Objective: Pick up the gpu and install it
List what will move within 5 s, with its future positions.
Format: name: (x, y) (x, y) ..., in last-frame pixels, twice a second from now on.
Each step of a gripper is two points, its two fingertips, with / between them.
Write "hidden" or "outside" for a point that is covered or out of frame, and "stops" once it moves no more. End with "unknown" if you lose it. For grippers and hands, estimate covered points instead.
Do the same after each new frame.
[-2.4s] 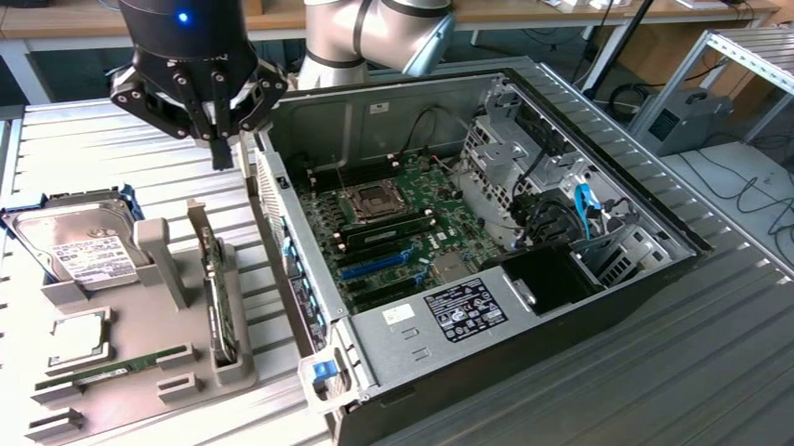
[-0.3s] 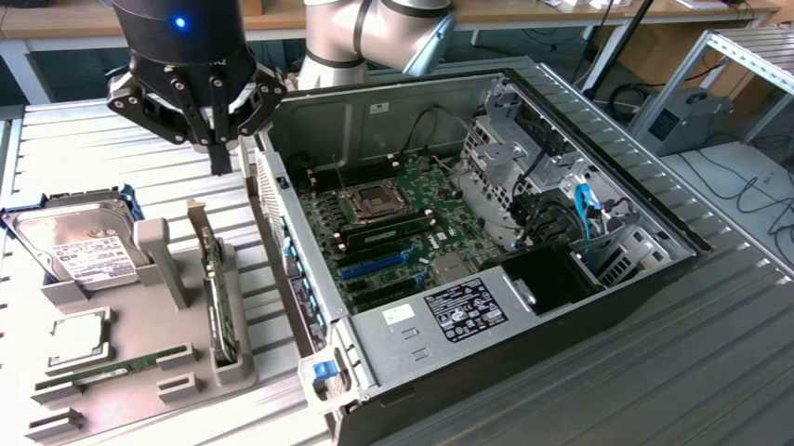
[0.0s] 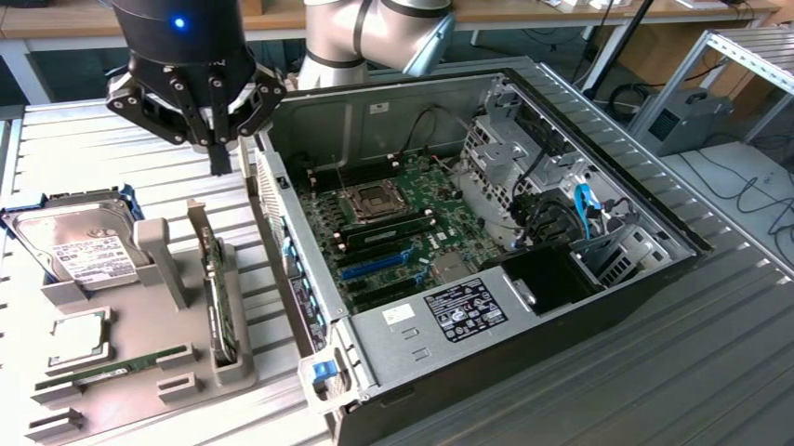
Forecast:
gripper: (224, 169)/(223, 169) (223, 169)/(222, 169) (222, 171)/(222, 171) (222, 172)/(221, 172) (222, 174)/(221, 174) (221, 175)/(221, 175) (221, 181)/(220, 181) (220, 191)/(219, 191) (219, 210)/(219, 210) (220, 216)/(219, 216) (220, 218)/(219, 218)

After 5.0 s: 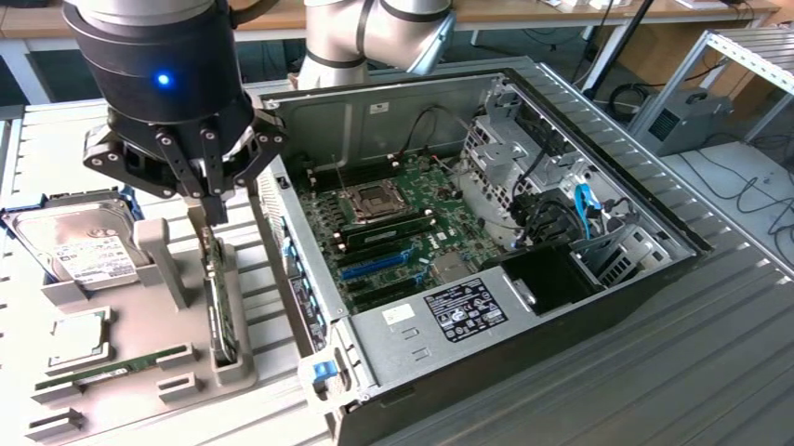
gripper: (220, 218)/(219, 218) (220, 220)/(219, 220) (220, 222)/(220, 222) (221, 224)/(220, 224) (221, 227)/(220, 227) (222, 229)/(221, 229) (222, 229)/(221, 229) (222, 229)/(221, 229) (226, 229)/(217, 230) (238, 226)/(204, 232) (242, 225)/(199, 233)

